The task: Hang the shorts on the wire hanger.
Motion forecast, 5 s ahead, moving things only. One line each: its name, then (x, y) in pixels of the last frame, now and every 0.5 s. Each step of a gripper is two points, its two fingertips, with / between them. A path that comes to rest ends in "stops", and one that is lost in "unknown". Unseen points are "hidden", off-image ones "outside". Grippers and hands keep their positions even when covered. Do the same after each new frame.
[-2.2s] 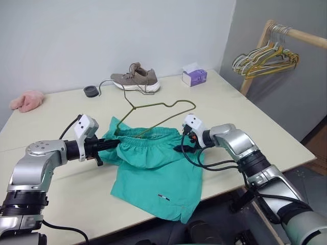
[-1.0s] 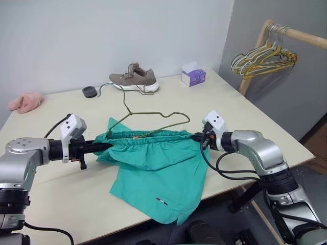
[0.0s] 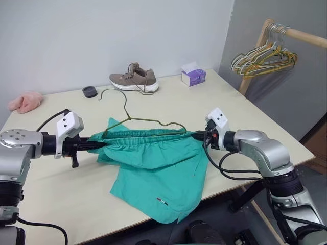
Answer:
teal shorts: (156, 168) (156, 169) (152, 167) (147, 166) (148, 165) (150, 167) (151, 167) (151, 167) (149, 167) stops
olive green wire hanger: (132, 126) (129, 129) (123, 128) (120, 126) (120, 125) (130, 136) (138, 141) (142, 140) (136, 138) (136, 132) (134, 133)
left gripper: (107, 143)/(106, 145) (103, 141)/(102, 143) (97, 141)/(96, 143) (95, 145)/(93, 147) (96, 144)/(94, 146) (99, 147)/(99, 149) (104, 146)/(104, 148) (108, 145)/(108, 147) (98, 134)/(106, 146) (71, 133)/(82, 145) (93, 128)/(104, 139)
right gripper: (192, 134)/(191, 136) (193, 135)/(192, 137) (198, 135)/(197, 137) (203, 134)/(201, 137) (193, 122)/(185, 137) (187, 124)/(181, 144) (180, 134)/(175, 159) (173, 140)/(171, 151) (166, 144)/(165, 149) (165, 141)/(163, 145) (165, 140)/(163, 144)

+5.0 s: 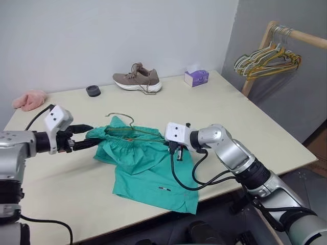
teal shorts: (149, 165) (148, 166) (149, 167) (148, 166) (143, 163) (143, 163) (143, 164) (148, 165) (153, 166) (158, 166) (158, 165)
olive green wire hanger: (134, 133) (132, 135) (138, 136) (133, 127) (113, 104) (118, 106) (119, 108) (126, 114) (133, 117) (139, 120) (135, 123)
left gripper: (93, 128)/(104, 139) (103, 133)/(109, 143) (113, 148)/(112, 151) (108, 142)/(107, 145) (96, 131)/(93, 135) (98, 134)/(96, 138) (100, 136)/(98, 140) (105, 141)/(104, 145) (110, 145)/(109, 148) (114, 149)/(113, 151) (110, 151)/(109, 153)
right gripper: (165, 140)/(163, 144) (164, 140)/(163, 144) (168, 138)/(167, 141) (181, 125)/(180, 149) (164, 126)/(156, 143) (157, 130)/(149, 147) (152, 135)/(150, 138) (166, 134)/(164, 137) (178, 134)/(176, 136) (188, 132)/(186, 134) (189, 129)/(187, 132)

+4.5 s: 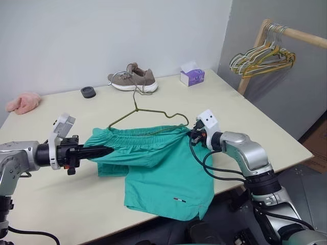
teal shorts: (158, 166) (158, 165) (158, 164) (159, 162) (159, 160) (159, 162) (161, 164) (162, 166) (163, 165) (166, 167) (168, 168)
olive green wire hanger: (139, 120) (135, 123) (130, 125) (126, 129) (118, 138) (119, 141) (125, 143) (131, 144) (136, 142) (144, 143) (152, 141)
left gripper: (114, 149)/(113, 151) (110, 151)/(109, 153) (106, 154)/(105, 156) (103, 157)/(102, 159) (98, 163)/(96, 165) (99, 166)/(97, 168) (104, 166)/(103, 168) (108, 164)/(107, 167) (111, 160)/(110, 163) (119, 158)/(118, 160) (118, 144)/(120, 153)
right gripper: (188, 132)/(186, 134) (189, 129)/(187, 132) (189, 127)/(188, 130) (190, 122)/(188, 126) (185, 124)/(185, 129) (181, 126)/(181, 130) (182, 130)/(183, 138) (187, 123)/(184, 150) (176, 126)/(177, 150) (178, 138)/(178, 144) (185, 144)/(184, 149)

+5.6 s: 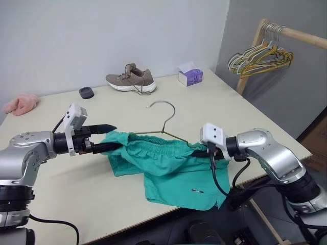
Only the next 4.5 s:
teal shorts: (171, 168) (184, 162) (192, 163) (236, 152) (284, 142) (305, 137) (306, 136) (309, 143) (312, 150) (320, 166)
olive green wire hanger: (161, 139) (185, 137) (196, 129) hidden hidden hidden hidden hidden hidden hidden
left gripper: (117, 128)/(123, 145) (126, 141)/(126, 163) (127, 125)/(132, 142) (173, 109)/(181, 130) (218, 91)/(230, 116) (248, 76)/(262, 104) (253, 75)/(272, 98) (186, 93)/(211, 105) (120, 111)/(150, 113) (82, 129)/(116, 126)
right gripper: (192, 151)/(191, 155) (207, 134)/(207, 138) (219, 146)/(217, 149) outside outside outside outside outside (218, 101)/(199, 109) (207, 109)/(190, 117)

